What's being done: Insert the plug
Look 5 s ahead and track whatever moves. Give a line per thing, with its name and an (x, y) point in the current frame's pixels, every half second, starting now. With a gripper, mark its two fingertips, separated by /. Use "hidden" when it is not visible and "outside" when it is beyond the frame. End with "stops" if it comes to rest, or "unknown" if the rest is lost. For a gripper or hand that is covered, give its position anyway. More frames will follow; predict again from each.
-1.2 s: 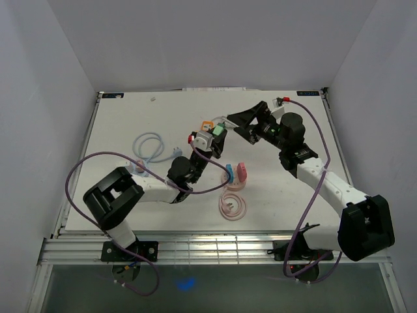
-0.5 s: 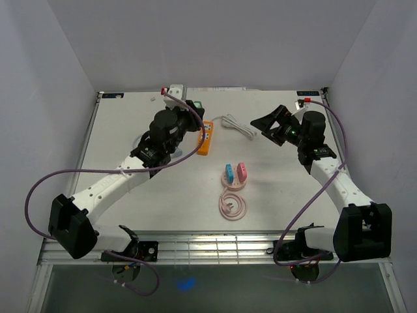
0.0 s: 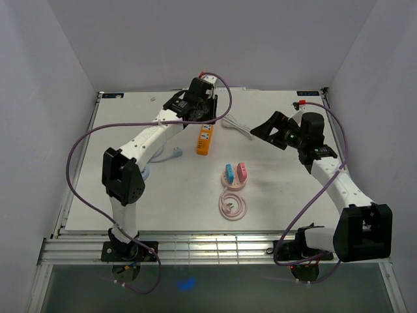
green plug adapter: hidden (204, 126) (204, 129) (204, 133) (204, 134) (203, 135) (197, 144) (194, 149) stops
orange power strip: (205, 138) (205, 138) (205, 138) (205, 138) (205, 138) (204, 139) (198, 148) (194, 154) stops
robot's left gripper: (208, 119)/(214, 119) (204, 128)/(209, 129) (202, 137)/(208, 137) (204, 136)/(209, 136) (204, 136)/(209, 137) (203, 137)/(208, 137) (198, 143)/(204, 144) (192, 152)/(198, 153) stops
robot's right gripper: (252, 131)/(264, 137) (253, 137)/(266, 142) (252, 139)/(266, 145) (252, 140)/(266, 145) (252, 140)/(266, 145) (251, 141)/(265, 147) stops

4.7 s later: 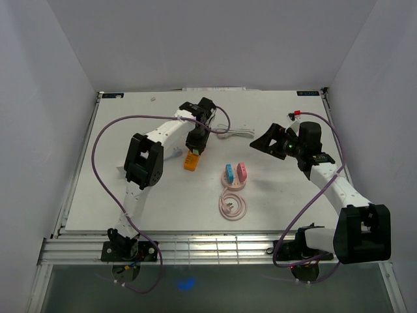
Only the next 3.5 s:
robot's left gripper: (195, 153)/(201, 154) (193, 150)/(201, 152) (193, 147)/(202, 149) (195, 147)/(200, 149) (194, 151)/(199, 152) (192, 141)/(206, 144) (181, 145)/(200, 149) (152, 142)/(174, 141)
robot's right gripper: (251, 144)/(263, 149) (251, 144)/(263, 149) (251, 144)/(263, 149) (251, 144)/(263, 149) (251, 144)/(263, 149) (251, 144)/(263, 149) (251, 145)/(264, 149) (261, 144)/(277, 142)

